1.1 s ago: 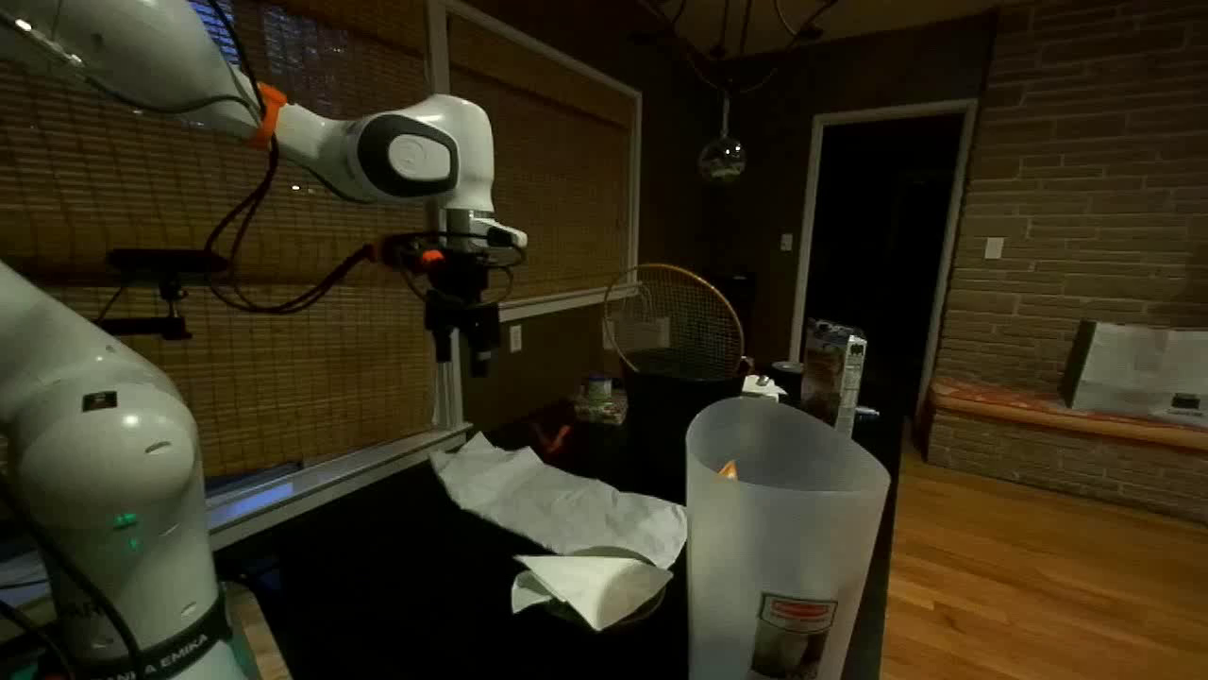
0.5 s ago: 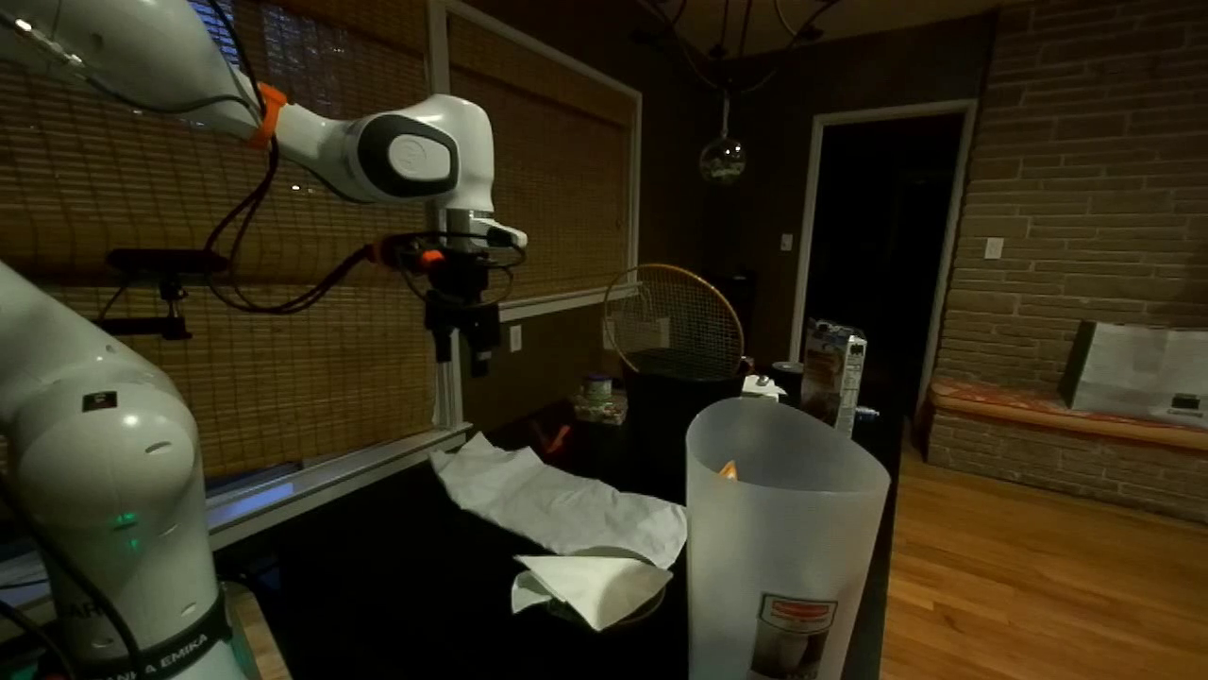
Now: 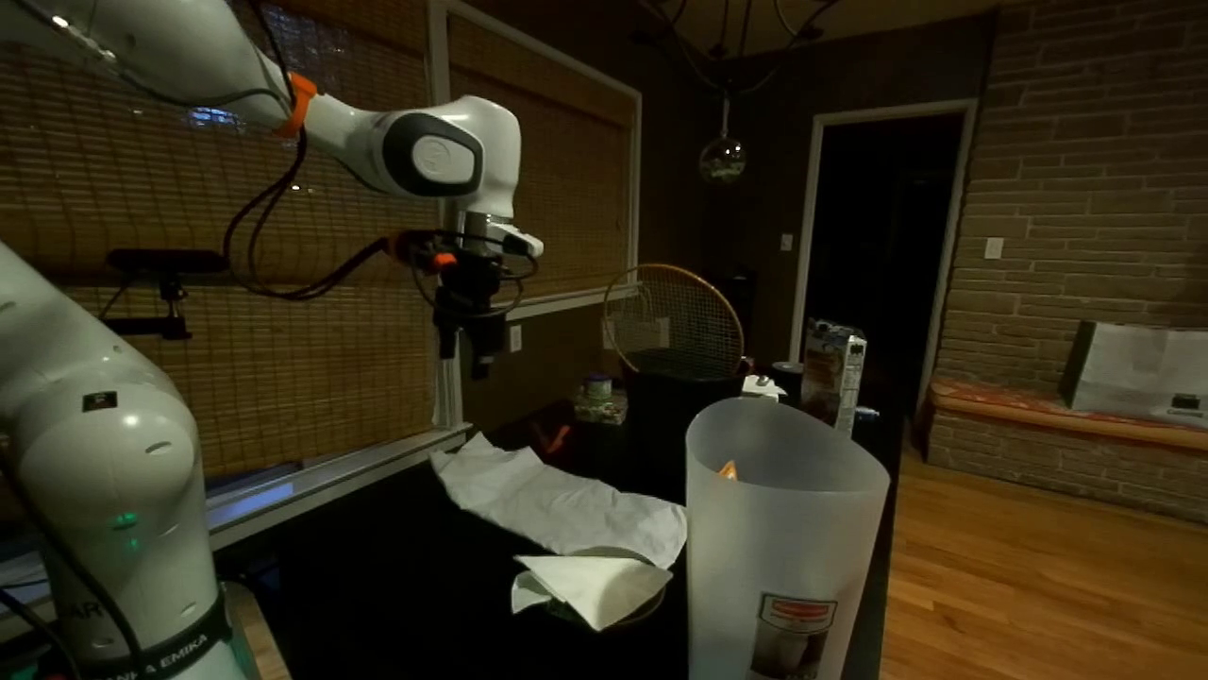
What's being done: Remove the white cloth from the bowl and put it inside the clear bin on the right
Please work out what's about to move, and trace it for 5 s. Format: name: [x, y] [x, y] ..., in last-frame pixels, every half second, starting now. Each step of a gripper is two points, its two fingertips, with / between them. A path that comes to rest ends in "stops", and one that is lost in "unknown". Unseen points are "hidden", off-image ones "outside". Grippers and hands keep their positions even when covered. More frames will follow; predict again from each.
gripper: [481, 379]/[452, 360] [487, 351]/[466, 338] [489, 351]/[468, 337] [477, 341]/[472, 332] [490, 349]/[482, 342] [491, 351]/[483, 344] [514, 401]/[493, 392] [522, 485]/[511, 479] [527, 501]/[518, 495] [541, 542]/[528, 529] [539, 571]/[527, 556]

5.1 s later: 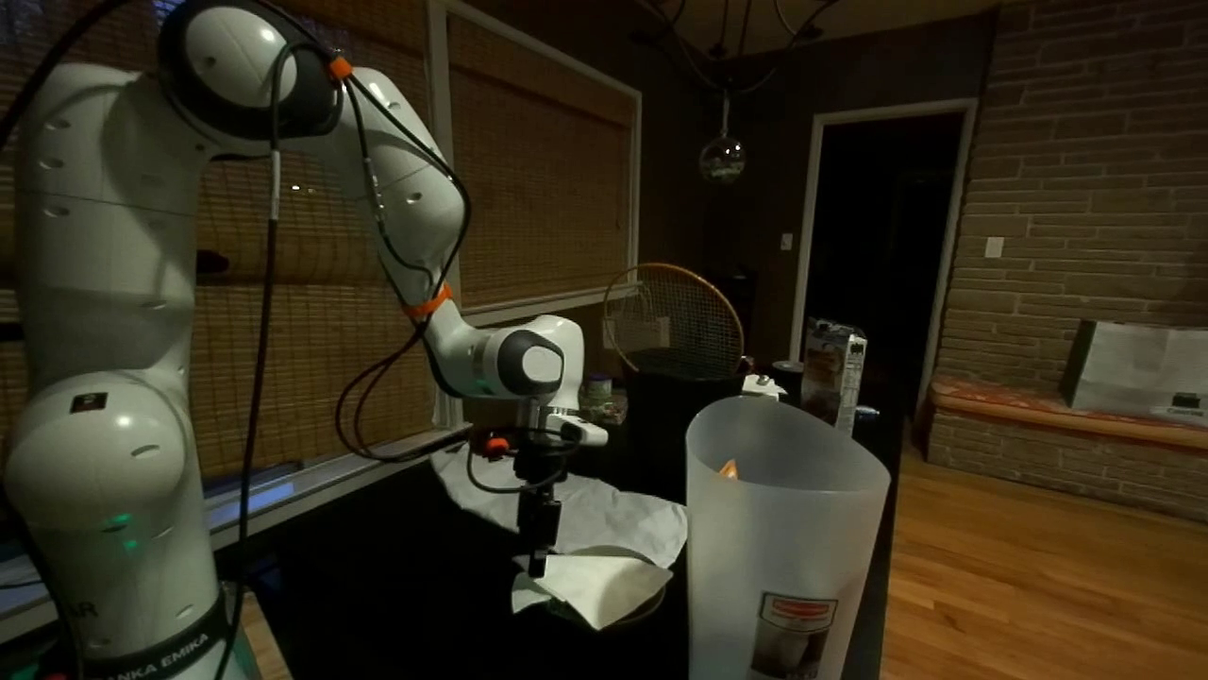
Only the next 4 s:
white cloth: [591, 587] [596, 546] [602, 504] [621, 472] [665, 459] [710, 446] [728, 462] [758, 484] [746, 497]
gripper: [539, 575]/[529, 562] [537, 573]/[535, 570] [552, 535]/[552, 535] [575, 416]/[575, 416] [642, 277]/[642, 276] [679, 352]/[679, 351] [722, 388]/[722, 387] [744, 426]/[750, 417] [731, 367]/[747, 331]

